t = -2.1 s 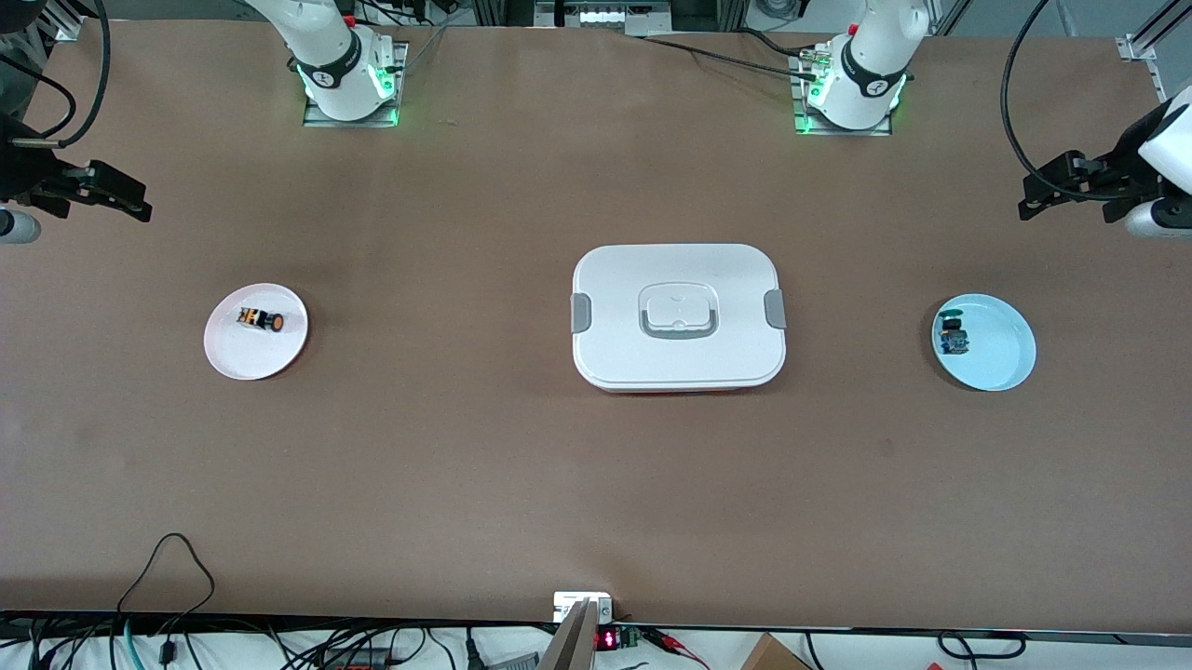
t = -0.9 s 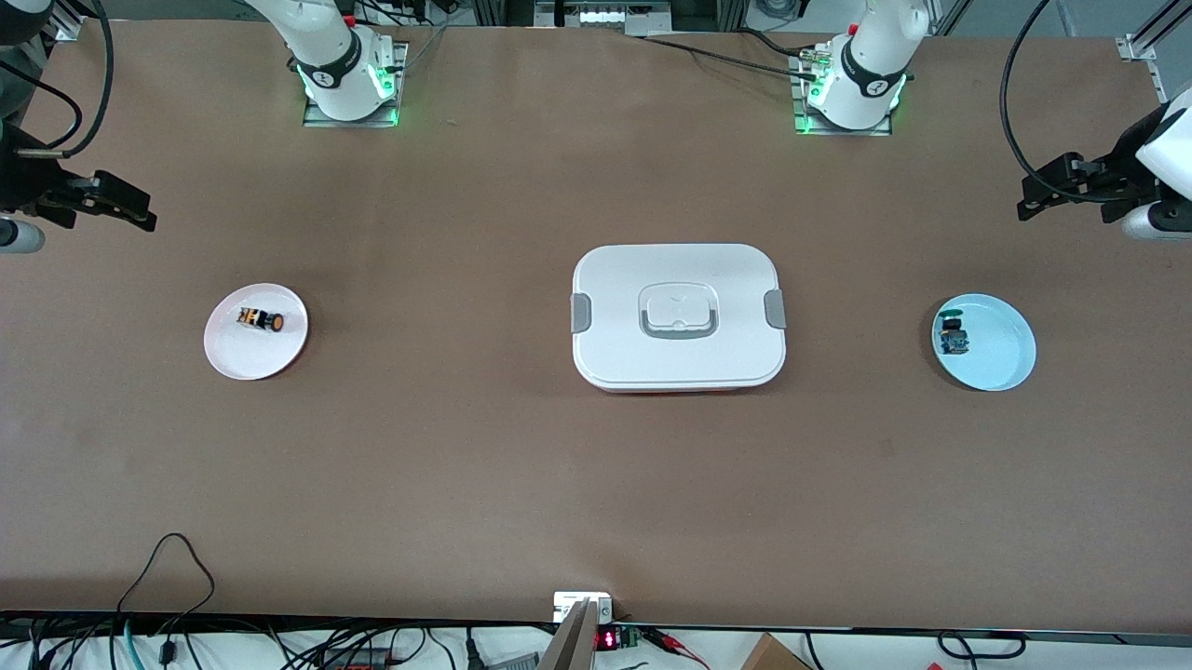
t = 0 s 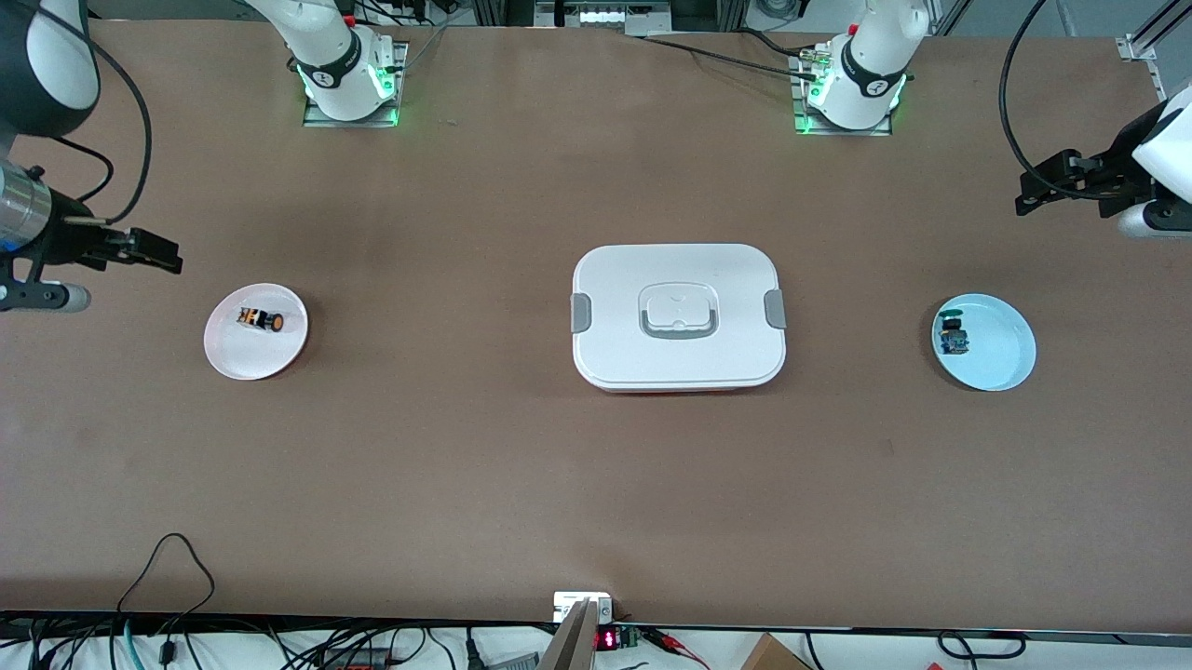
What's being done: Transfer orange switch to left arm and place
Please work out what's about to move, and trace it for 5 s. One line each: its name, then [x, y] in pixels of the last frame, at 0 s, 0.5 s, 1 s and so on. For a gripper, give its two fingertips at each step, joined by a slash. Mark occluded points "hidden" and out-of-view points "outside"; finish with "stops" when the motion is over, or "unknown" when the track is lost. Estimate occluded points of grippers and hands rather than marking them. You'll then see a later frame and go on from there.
robot's right gripper: [107, 263]/[175, 266] [126, 291]/[191, 295] [157, 316]/[216, 319] [199, 327]/[251, 329] [216, 319]/[266, 322] [223, 318]/[271, 324] [232, 314]/[279, 319] [239, 312]/[284, 317] [239, 310]/[284, 319] [241, 311]/[285, 320] [249, 315]/[282, 319]

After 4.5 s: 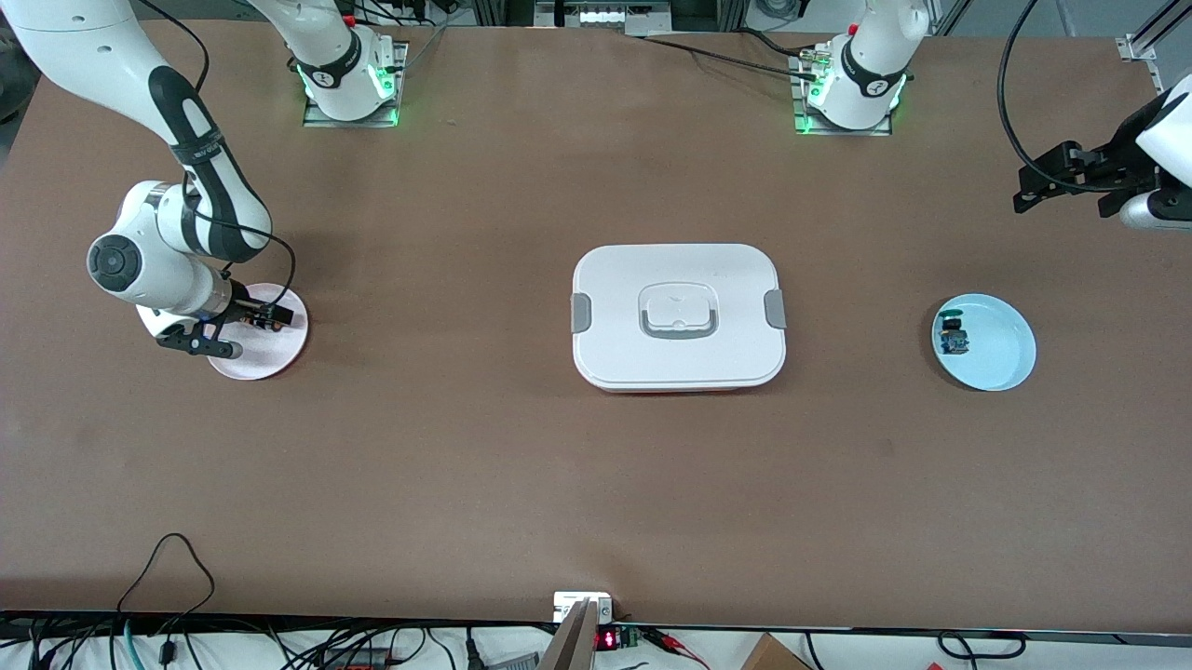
orange and black switch: [261, 320] [255, 319] [249, 318] [243, 316] [277, 303] [315, 289] [361, 272] [449, 241] [524, 231] [596, 226] [633, 221]
robot's left gripper: [1017, 207]/[1095, 211] [1017, 207]/[1095, 212] [1017, 208]/[1095, 212] [1017, 208]/[1095, 212] [1016, 208]/[1094, 213] [1019, 222]/[1098, 227] [1035, 218]/[1115, 222] [986, 222]/[1054, 229] [961, 209]/[990, 219] [897, 221]/[892, 227] [782, 239]/[778, 242]
robot's right gripper: [242, 311]/[285, 320] [249, 315]/[282, 319] [237, 321]/[273, 321] [223, 325]/[262, 320] [231, 331]/[273, 316] [284, 323]/[324, 296] [347, 290]/[382, 249] [436, 268]/[462, 219] [534, 268]/[547, 211] [603, 262]/[614, 205] [644, 250]/[653, 189]

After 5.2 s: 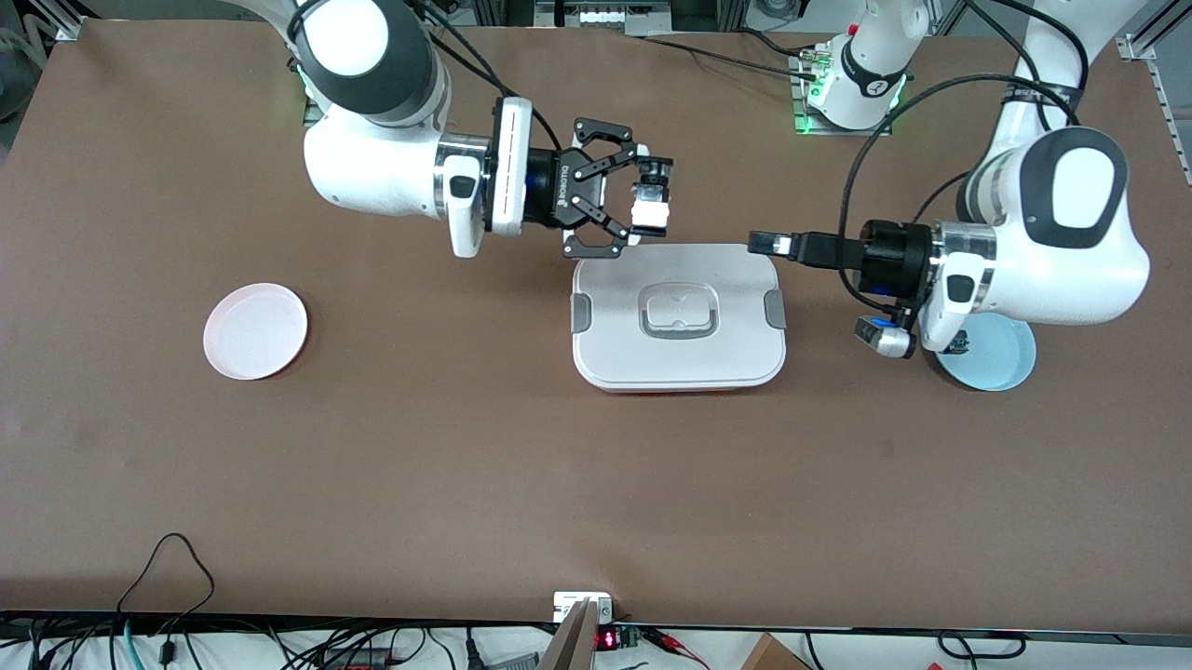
orange and black switch: [650, 201] [661, 198] [669, 195] [669, 195] [669, 196] [669, 197] [669, 197] [670, 201] [693, 214] [718, 229] [761, 241]
robot's left gripper: [750, 240]/[749, 241] [701, 219]/[707, 219] [687, 200]/[694, 210] [675, 175]/[685, 197] [664, 166]/[675, 187] [660, 172]/[667, 186] [660, 176]/[665, 186] [662, 179]/[667, 189] [662, 181]/[667, 190] [675, 196]/[679, 204] [751, 231]/[754, 238]
robot's right gripper: [664, 231]/[671, 169] [683, 219]/[687, 160] [684, 222]/[687, 163] [684, 223]/[687, 164] [684, 224]/[687, 165] [684, 224]/[687, 165] [684, 225]/[688, 166] [682, 234]/[688, 153] [672, 243]/[680, 162] [651, 261]/[661, 179] [624, 267]/[630, 187]

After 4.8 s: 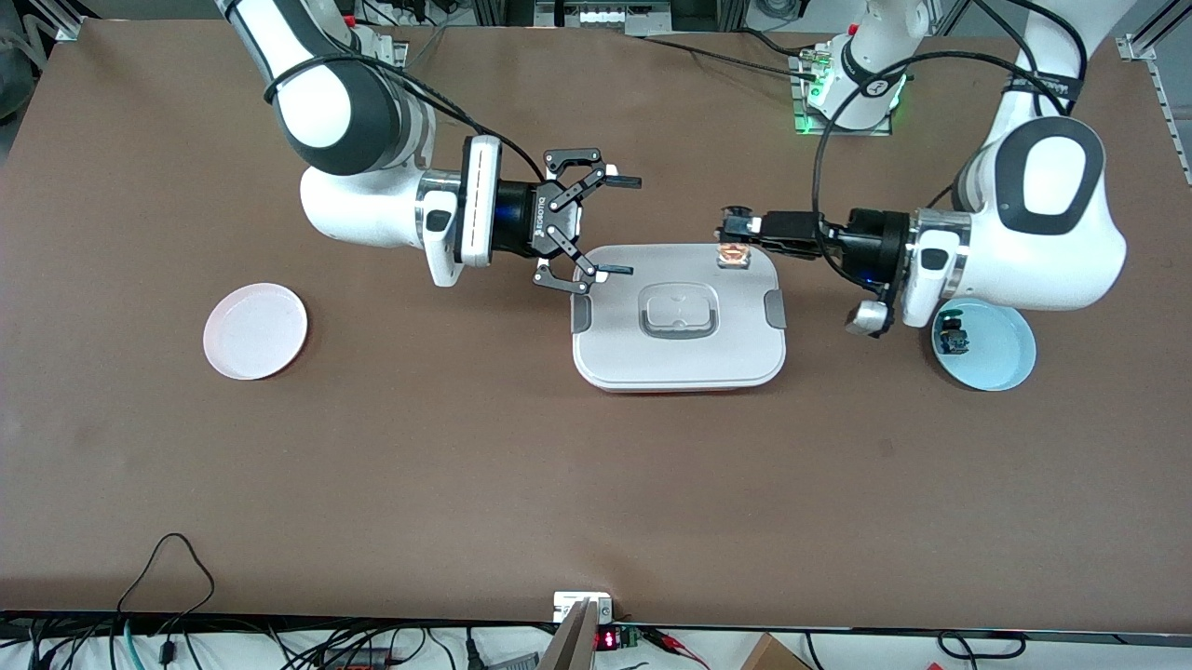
orange and black switch: [734, 238] [815, 248] [897, 257] [961, 267] [990, 290] [996, 308] [997, 320] stops
robot's left gripper: [727, 224]/[730, 231] [808, 239]/[815, 244] [893, 248]/[905, 252] [950, 253]/[970, 257] [982, 281]/[1004, 284] [986, 304]/[1008, 307] [986, 312]/[1008, 314] stops
robot's right gripper: [634, 266]/[641, 186] [583, 276]/[587, 199] [465, 293]/[461, 221] [429, 299]/[429, 236] [399, 292]/[414, 252] [341, 292]/[381, 274] [226, 269]/[288, 261] [129, 275]/[201, 275] [89, 271]/[159, 277] [109, 254]/[176, 258] [113, 259]/[182, 260]

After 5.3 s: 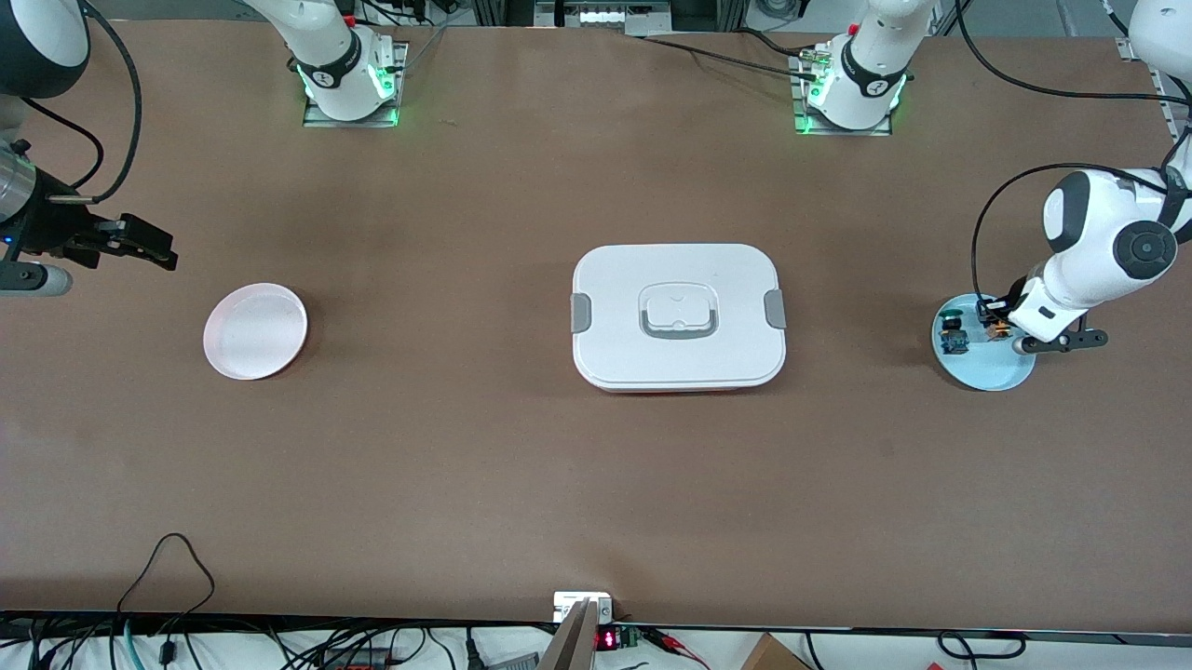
robot's left gripper: [983, 318]/[1003, 316] [981, 322]/[1001, 320] [989, 324]/[1009, 322] [984, 325]/[1033, 322] [996, 336]/[1048, 334] [1002, 333]/[1060, 330] [1031, 300]/[1094, 297] [1026, 297]/[1092, 298] [1005, 274]/[1078, 274] [1046, 242]/[1119, 239] [1030, 233]/[1098, 230]

